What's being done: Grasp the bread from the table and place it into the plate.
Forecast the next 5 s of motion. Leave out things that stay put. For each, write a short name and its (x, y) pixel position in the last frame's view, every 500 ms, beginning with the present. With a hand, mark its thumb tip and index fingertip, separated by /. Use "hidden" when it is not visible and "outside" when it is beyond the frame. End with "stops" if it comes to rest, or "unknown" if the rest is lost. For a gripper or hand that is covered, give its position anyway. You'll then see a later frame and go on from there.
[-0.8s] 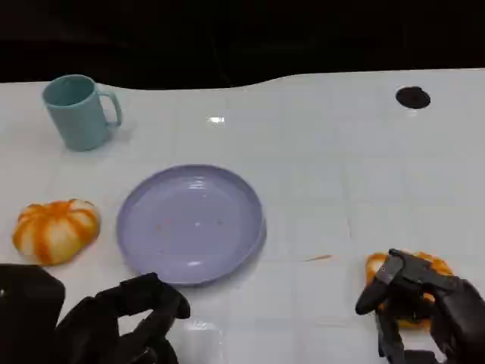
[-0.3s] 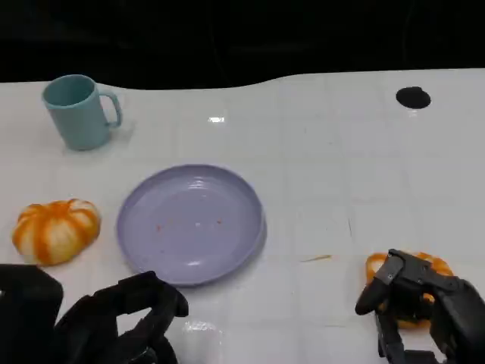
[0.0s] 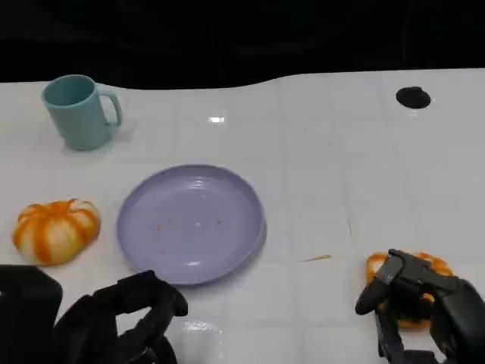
orange striped bread roll: (411, 290) (411, 290) (411, 290) (411, 290) (411, 290) (411, 290) (407, 285) (403, 276) (399, 266) (366, 241) (306, 216)
left robot hand: (172, 296)/(182, 313) (172, 296)/(182, 313) (173, 295)/(183, 313) (176, 296)/(186, 314) (178, 297)/(188, 316) (180, 298)/(190, 316) (180, 297)/(191, 316) (181, 296)/(192, 315) (181, 295)/(192, 313) (182, 293)/(194, 312) (185, 294)/(197, 314)
right robot hand: (380, 310)/(359, 311) (382, 306)/(360, 301) (383, 314)/(354, 278) (403, 335)/(365, 253) (415, 341)/(373, 250) (418, 340)/(378, 255) (408, 325)/(379, 258) (399, 308)/(380, 257) (396, 301)/(380, 256) (365, 277)/(350, 234) (306, 253)/(294, 210)

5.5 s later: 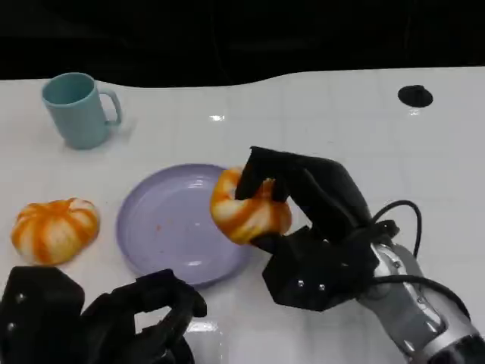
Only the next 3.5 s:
orange striped bread roll: (250, 206) (212, 211) (178, 246) stops
left robot hand: (189, 297)/(202, 315) (192, 301)/(205, 320) (195, 303)/(209, 322) (196, 301)/(210, 320) (195, 299)/(209, 318) (193, 298)/(207, 317) (191, 301)/(204, 319) (189, 303)/(202, 322)
right robot hand: (252, 240)/(238, 197) (215, 243)/(198, 197) (199, 243)/(180, 178) (228, 257)/(206, 174) (277, 276)/(253, 210) (331, 298)/(309, 269) (361, 313)/(341, 303) (384, 325)/(368, 331)

